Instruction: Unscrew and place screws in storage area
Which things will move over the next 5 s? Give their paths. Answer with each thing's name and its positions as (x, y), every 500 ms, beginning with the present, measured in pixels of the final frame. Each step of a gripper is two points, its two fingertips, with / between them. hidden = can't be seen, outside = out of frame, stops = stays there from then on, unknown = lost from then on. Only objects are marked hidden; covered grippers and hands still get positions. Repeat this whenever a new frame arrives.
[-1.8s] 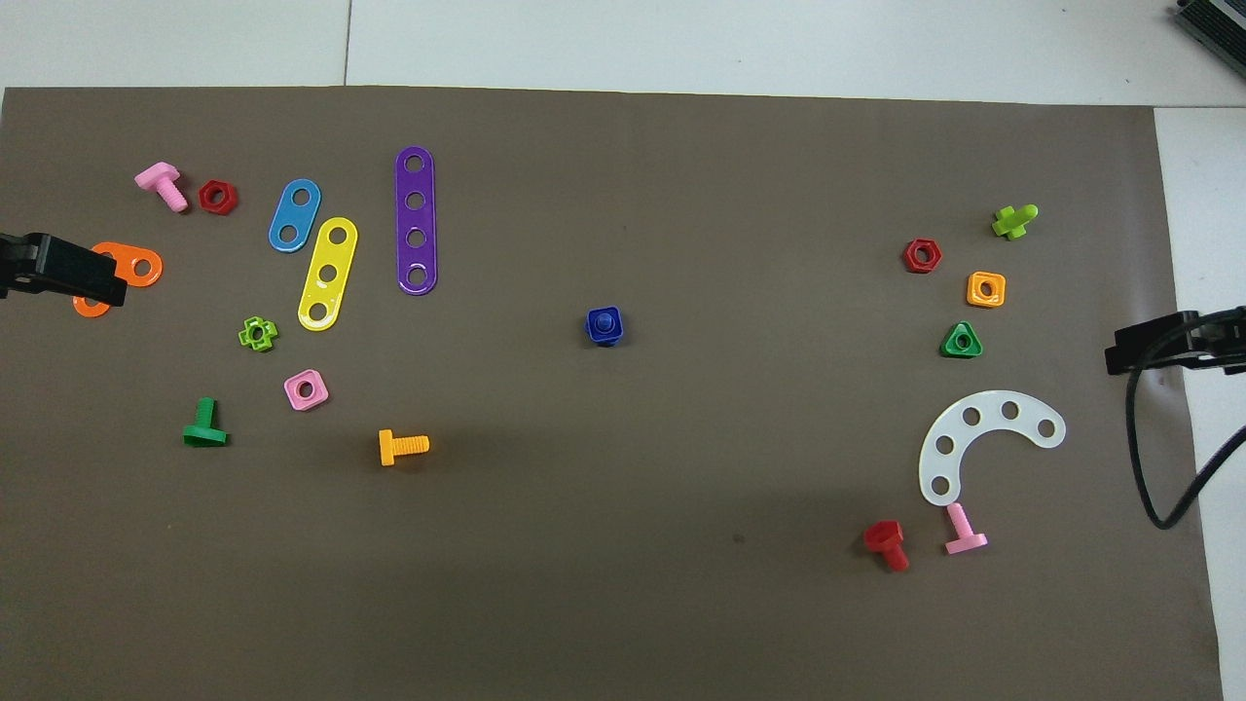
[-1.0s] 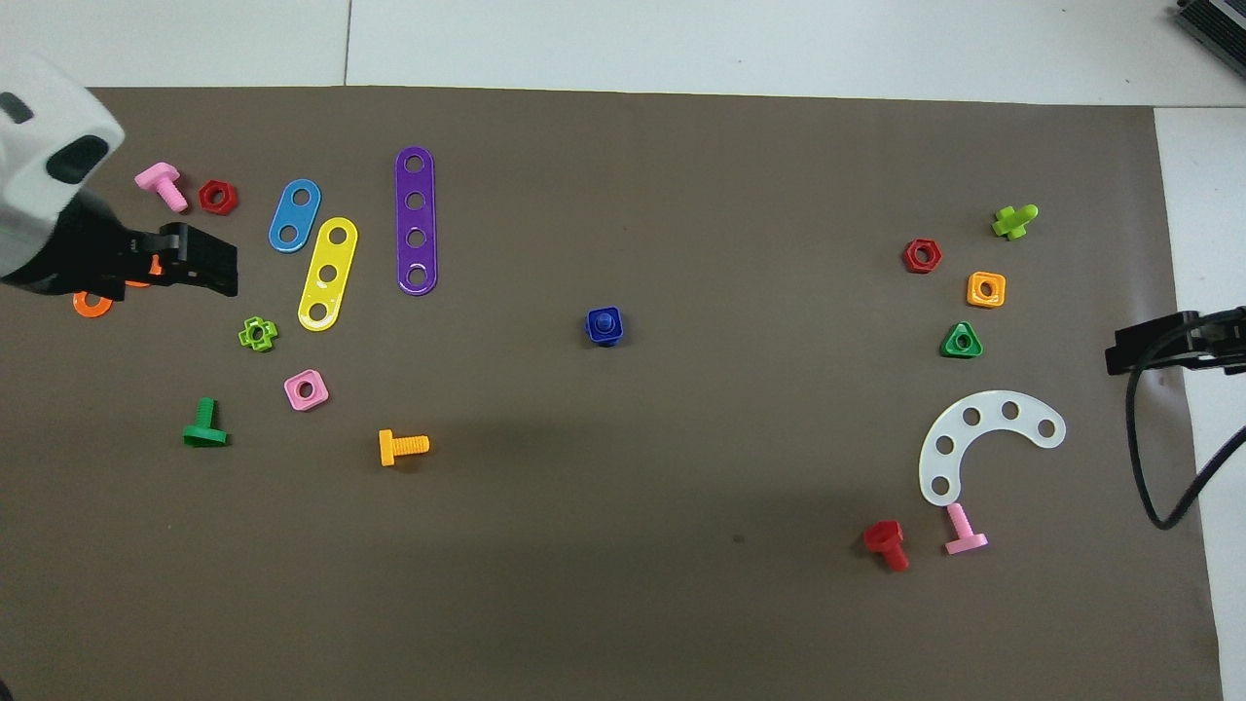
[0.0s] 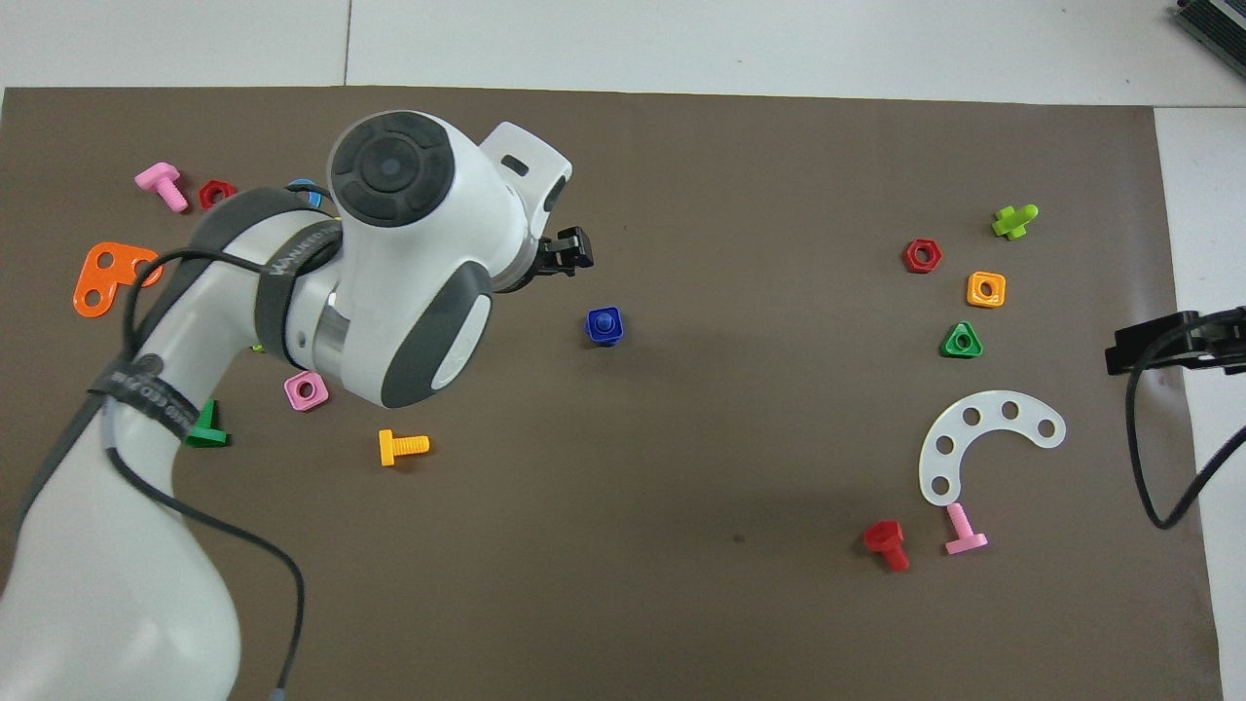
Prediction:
blue square nut: (604, 325) (604, 325) hidden hidden hidden hidden hidden (495, 238) (439, 290) (388, 346) (393, 356)
robot's left gripper: (567, 263)/(496, 278) (617, 293)/(554, 301) (635, 312)/(576, 316) (634, 322)/(579, 323) (626, 323)/(590, 323) (623, 322)/(590, 322) (617, 298)/(582, 300) (538, 233)/(501, 241) (425, 272)/(389, 272) (402, 344)/(366, 341) (396, 321)/(323, 318)
robot's right gripper: (1225, 361)/(1116, 361) (1225, 361)/(1116, 361) (1225, 361)/(1116, 361) (1225, 361)/(1116, 361) (1225, 361)/(1116, 361) (1225, 361)/(1116, 361) (1225, 361)/(1116, 361) (1226, 361)/(1117, 361) (1148, 326)/(1041, 329) (860, 275)/(767, 267) (693, 264)/(612, 258)

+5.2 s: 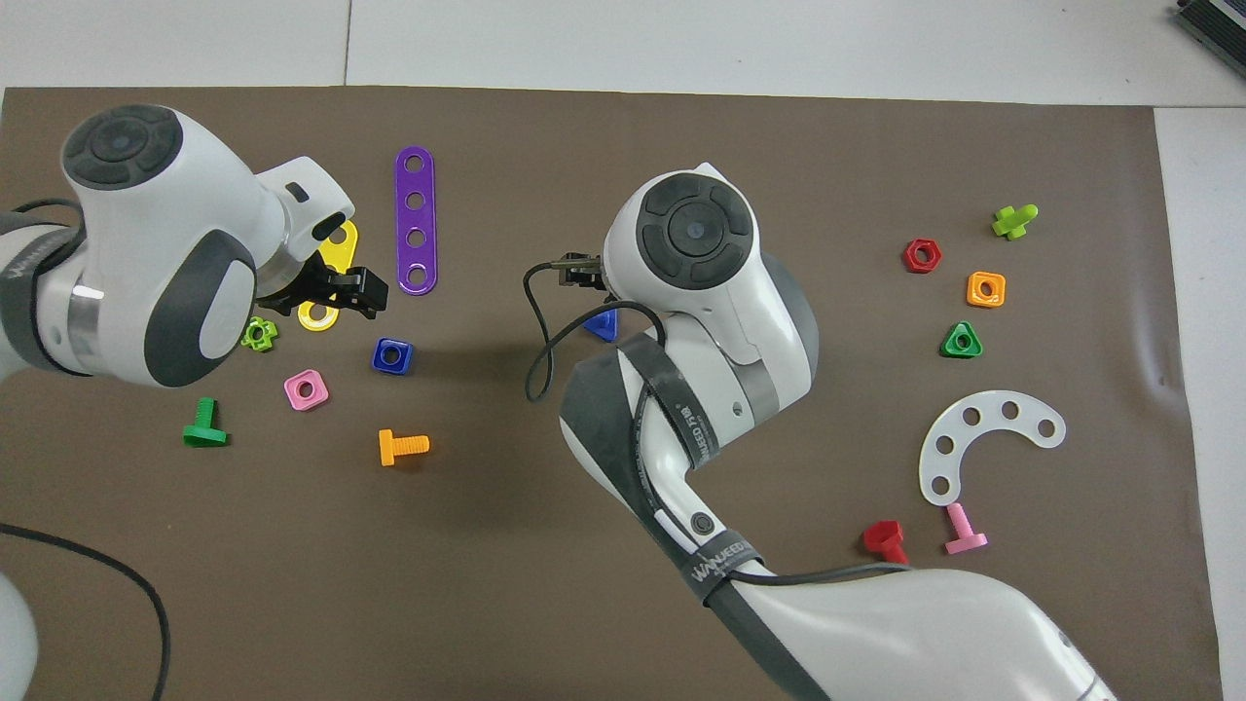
blue triangular-head screw: (602, 323) hidden hidden hidden hidden hidden (848, 294) (907, 333) stops
robot's left gripper: (369, 307)/(290, 305) (288, 311)/(197, 310) (155, 302)/(55, 299) (137, 298)/(33, 290) stops
robot's right gripper: (668, 279)/(591, 276) (635, 324)/(573, 325) (626, 325)/(584, 327) (628, 312)/(589, 313) (614, 312)/(601, 312) (679, 266)/(663, 265) (917, 294)/(902, 295) (923, 322)/(909, 324) (921, 320)/(907, 322) (958, 294)/(892, 300) (1042, 293)/(958, 295)

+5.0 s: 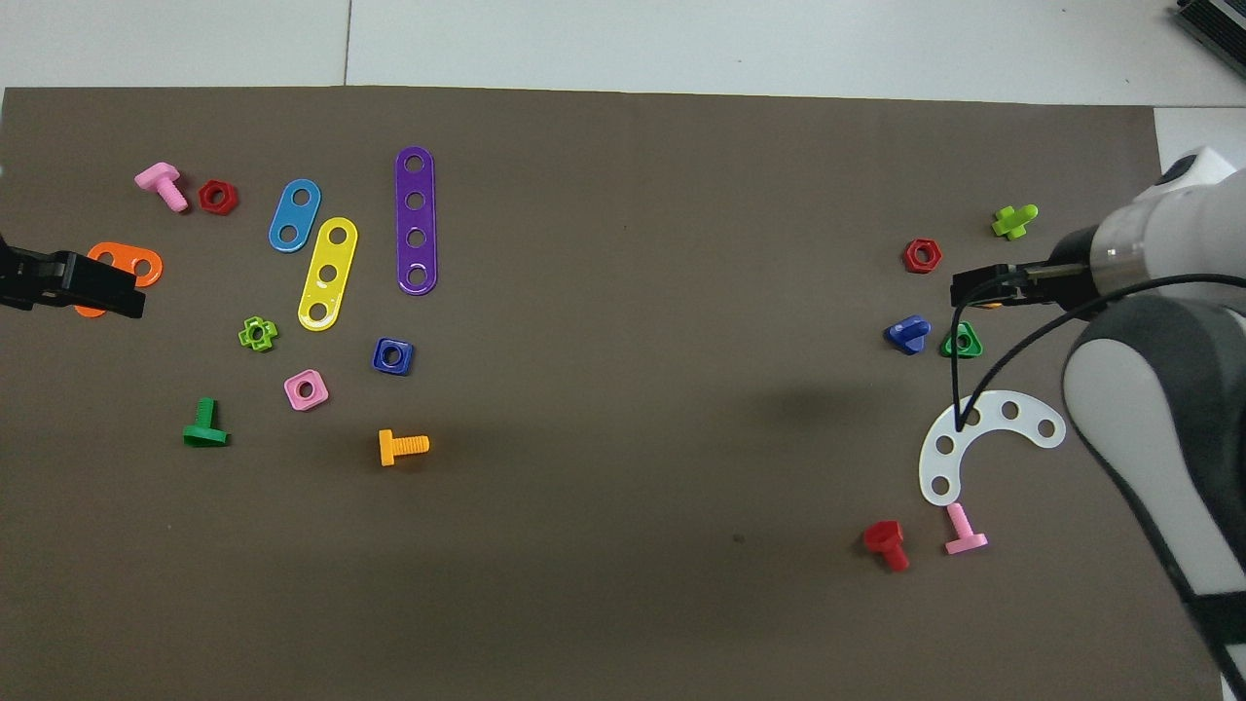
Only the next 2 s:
robot's right gripper: (1045, 294)/(961, 296) (1152, 334)/(1057, 333) (1184, 331)/(1086, 327) (1212, 338)/(1111, 333) (1214, 340)/(1111, 336)

